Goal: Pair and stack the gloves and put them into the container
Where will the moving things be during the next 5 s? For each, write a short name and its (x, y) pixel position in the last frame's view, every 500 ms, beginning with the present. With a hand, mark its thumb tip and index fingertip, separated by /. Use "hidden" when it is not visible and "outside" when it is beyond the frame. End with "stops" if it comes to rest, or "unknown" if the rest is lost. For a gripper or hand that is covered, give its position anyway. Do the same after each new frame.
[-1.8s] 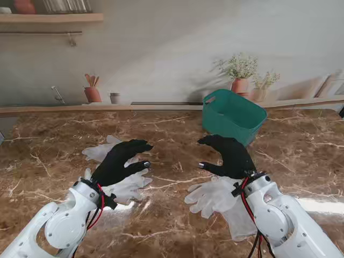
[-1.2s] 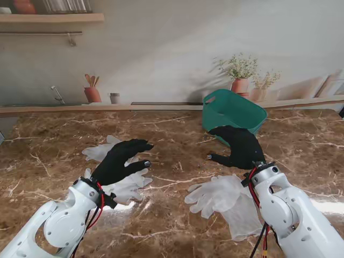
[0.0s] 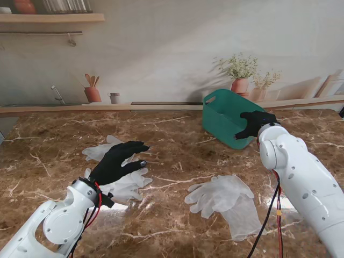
green plastic basket: (233, 118) (229, 114) (209, 121) (191, 128) (178, 133) (180, 133) stops
left robot hand: (146, 163)/(149, 148) (142, 163)/(145, 148) (141, 164)/(144, 149) (141, 165)/(144, 149) (140, 165)/(144, 149) (141, 166)/(145, 150) (142, 166)/(145, 150) (143, 170)/(147, 153) (145, 172)/(149, 154) stops
right robot hand: (235, 137)/(240, 115) (235, 133)/(236, 119) (223, 134)/(223, 123) (210, 141)/(209, 131) (203, 146)/(200, 137) (206, 143)/(200, 135) (215, 148)/(214, 132) (227, 163)/(231, 145) (236, 181)/(241, 164) (237, 188)/(241, 172) (230, 180)/(231, 171)

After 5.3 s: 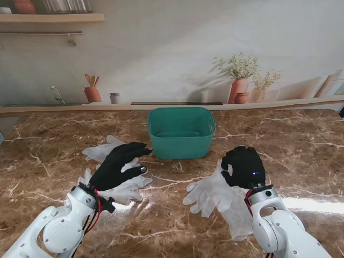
translucent white glove: (212, 190) (198, 184) (173, 184) (165, 189) (157, 192) (164, 196) (163, 205) (161, 227) (161, 229) (167, 218) (172, 206)
left robot hand: (146, 169)/(152, 151) (149, 183)/(155, 156) (155, 187)/(162, 157) (159, 177)/(164, 163) (160, 181)/(161, 170) (160, 186)/(161, 174) (156, 196)/(156, 186) (152, 214)/(152, 204) (153, 212)/(152, 203) (162, 195)/(160, 187) (167, 181)/(164, 173)
right robot hand: (222, 173)/(223, 167) (199, 169)/(198, 162) (178, 170)/(178, 163) (171, 174)/(171, 167) (177, 186)/(178, 140) (171, 195)/(164, 173) (173, 202)/(171, 187) (171, 217)/(174, 207) (171, 212)/(173, 203) (176, 192)/(179, 184) (180, 179)/(184, 171)

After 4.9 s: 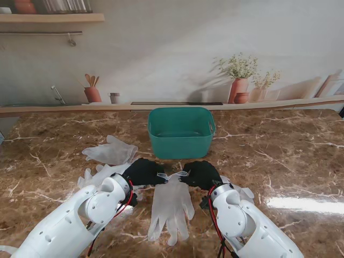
translucent white glove: (238, 209) (238, 209) (238, 209) (238, 209) (238, 209) (238, 209) (238, 209) (237, 207) (234, 200) (230, 191) (216, 178)
left robot hand: (167, 181)/(164, 173) (169, 177)/(166, 170) (167, 172)/(168, 162) (169, 171)/(169, 155) (164, 171)/(166, 151) (161, 171)/(163, 151) (158, 171)/(161, 151) (157, 170)/(160, 150) (158, 170)/(161, 151) (160, 170)/(162, 152) (165, 171)/(168, 149)
right robot hand: (180, 179)/(183, 171) (185, 176)/(188, 169) (190, 173)/(192, 161) (203, 169)/(205, 154) (223, 173)/(227, 159) (238, 177)/(245, 162) (250, 193)/(263, 174) (245, 204)/(253, 187) (239, 200)/(244, 186) (234, 185)/(234, 176) (221, 170)/(217, 164)

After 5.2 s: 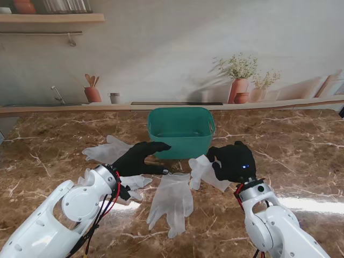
translucent white glove: (210, 173) (189, 169) (184, 170) (182, 165) (182, 165) (183, 163) (186, 163) (187, 162) (193, 171) (203, 163) (198, 159)
left robot hand: (168, 172)/(170, 147) (177, 180)/(182, 153) (180, 173)/(173, 153) (180, 165)/(172, 152) (179, 164)/(171, 152) (178, 163)/(171, 152) (176, 165)/(169, 152) (161, 166)/(164, 141) (163, 165)/(164, 152) (184, 186)/(185, 168) (192, 184)/(192, 149)
right robot hand: (214, 165)/(210, 159) (194, 161)/(190, 154) (182, 162)/(178, 152) (184, 166)/(183, 144) (191, 169)/(197, 144) (194, 164)/(197, 156) (196, 157)/(198, 148) (197, 155)/(197, 146) (198, 151)/(200, 142) (201, 147)/(207, 138) (195, 142)/(206, 133)

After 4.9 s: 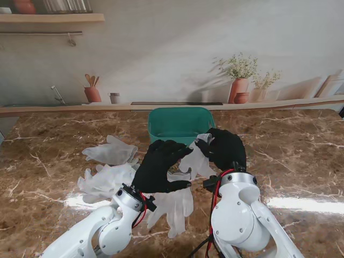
translucent white glove: (198, 159) (195, 159) (189, 162) (181, 167) (173, 170) (171, 185) (169, 200) (167, 213) (163, 217) (160, 221) (164, 218)
left robot hand: (191, 184)/(192, 150) (192, 176)/(191, 147) (181, 162)/(189, 146) (177, 156)/(181, 148) (173, 155)/(176, 147) (167, 172)/(168, 162) (161, 189)/(160, 179) (155, 203)/(153, 193) (150, 208)/(148, 197) (146, 213)/(144, 202) (153, 202)/(150, 191)
right robot hand: (196, 141)/(207, 133) (193, 142)/(205, 134) (194, 141)/(207, 135) (195, 148)/(205, 136) (194, 164)/(197, 133) (190, 179)/(193, 154) (185, 194)/(189, 177) (181, 208)/(186, 195) (178, 216)/(183, 202) (175, 224)/(180, 209) (174, 204)/(180, 191)

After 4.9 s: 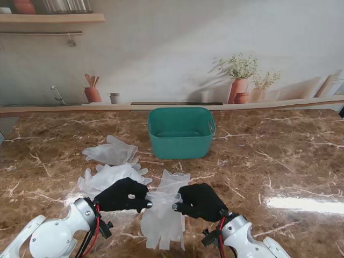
translucent white glove: (173, 202) (173, 202) (173, 202) (173, 202) (173, 202) (173, 202) (173, 202) (172, 203) (174, 197) (179, 183) (179, 188)
translucent white glove: (163, 220) (168, 209) (172, 205) (172, 205) (171, 205) (171, 205) (171, 205) (171, 206) (173, 199) (179, 185) (178, 189)
left robot hand: (152, 204)/(148, 193) (161, 189)/(156, 178) (164, 181)/(160, 173) (162, 179)/(160, 170) (160, 177)/(161, 168) (156, 174)/(158, 160) (152, 172)/(153, 154) (149, 171)/(149, 153) stops
right robot hand: (173, 207)/(179, 193) (177, 187)/(183, 176) (178, 177)/(185, 169) (180, 178)/(186, 170) (182, 179)/(186, 171) (182, 178)/(187, 163) (176, 182)/(180, 160) (172, 186)/(173, 170) (175, 178)/(175, 166) (183, 166)/(184, 157) (184, 178)/(181, 168)

